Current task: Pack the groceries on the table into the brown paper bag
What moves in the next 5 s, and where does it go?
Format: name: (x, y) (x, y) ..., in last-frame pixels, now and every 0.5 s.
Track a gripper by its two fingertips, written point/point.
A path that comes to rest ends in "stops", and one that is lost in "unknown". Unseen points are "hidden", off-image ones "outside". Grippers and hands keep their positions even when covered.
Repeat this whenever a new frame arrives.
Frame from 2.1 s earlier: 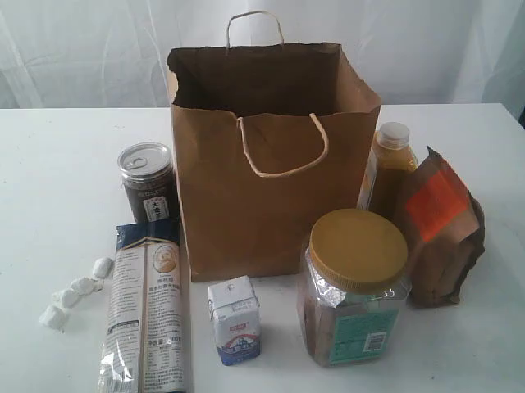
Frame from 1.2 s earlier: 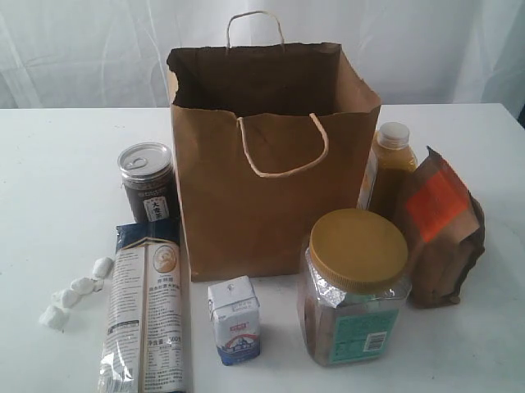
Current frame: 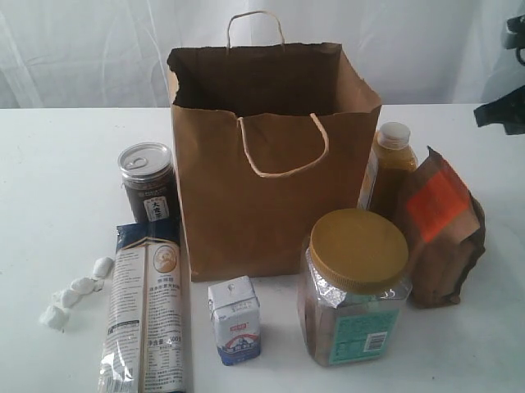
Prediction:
yellow grain bottle with white cap: (387, 180) (387, 180) (387, 180) (387, 180) (387, 180) (387, 180) (387, 180) (388, 180) (390, 175) (400, 143) (430, 93)
robot's right gripper: (507, 128)/(507, 128) (492, 51)/(493, 51) (406, 91)/(432, 85) (381, 106)/(415, 106) (375, 117)/(413, 117) (369, 114)/(418, 114) (359, 106)/(416, 114) (348, 151)/(403, 152) (358, 156)/(392, 159) (377, 137)/(409, 135) (422, 65)/(457, 68)

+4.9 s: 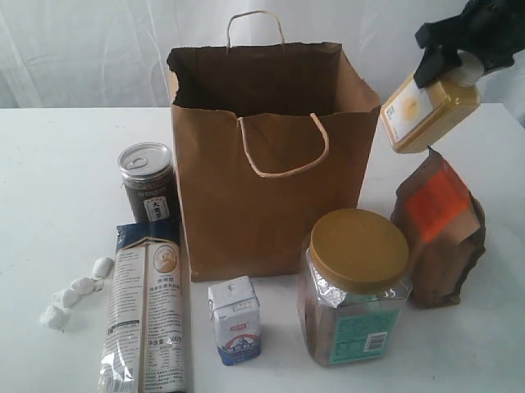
yellow grain bottle with white cap: (431, 106) (428, 37) hidden hidden hidden (267, 14) (278, 39) (292, 50) hidden hidden hidden
robot's right gripper: (416, 81)/(450, 82) outside/(456, 7) outside outside outside outside outside/(298, 2) (279, 8)/(308, 11) (286, 9)/(323, 8) outside outside

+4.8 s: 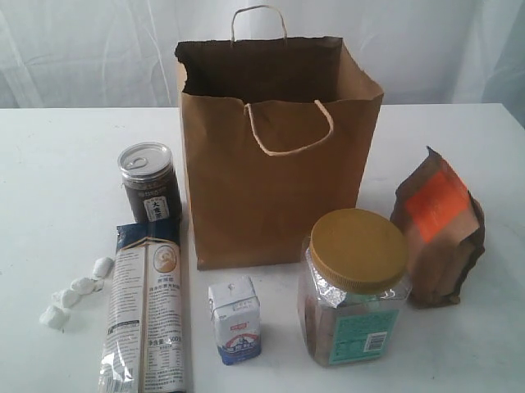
robot's right gripper: outside outside outside outside outside outside outside (505, 308)/(505, 308) (488, 300)/(488, 300) outside outside

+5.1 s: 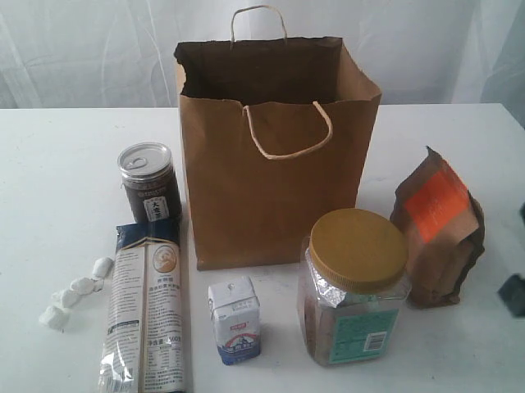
clear nut jar with gold lid: (354, 287) (354, 287) (354, 287) (354, 287) (354, 287) (354, 286) (353, 285) (352, 284) (351, 283) (341, 280) (332, 295)
robot's right gripper: (523, 207)/(523, 207) (422, 288)/(422, 288) (440, 270)/(440, 270) (473, 316)/(473, 316) (407, 365)/(407, 365) outside/(391, 363) outside/(394, 370) (329, 379)/(398, 321) (306, 308)/(383, 282) (298, 302)/(367, 280) (297, 324)/(364, 300)

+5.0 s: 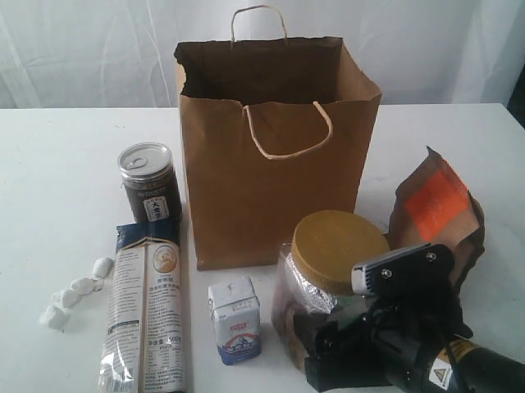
clear nut jar with gold lid: (332, 295) (332, 301) (328, 304) (338, 309) (341, 291) (346, 162) (360, 56) (353, 9) (312, 33) (297, 33) (282, 34)
robot's right gripper: (297, 324)/(364, 300) (301, 334)/(363, 303) (305, 337)/(367, 304) (316, 321)/(380, 294) (321, 289)/(384, 275) (326, 179)/(385, 171) outside outside (264, 23)/outside (224, 35)/(297, 10) (226, 37)/(298, 15)

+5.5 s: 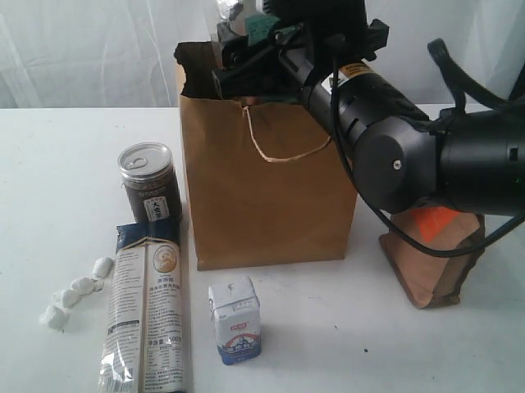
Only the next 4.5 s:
robot's right gripper: (222, 35)/(303, 11) (219, 22)/outside (232, 19)/outside (454, 21)/outside outside outside outside (507, 156)/outside outside outside

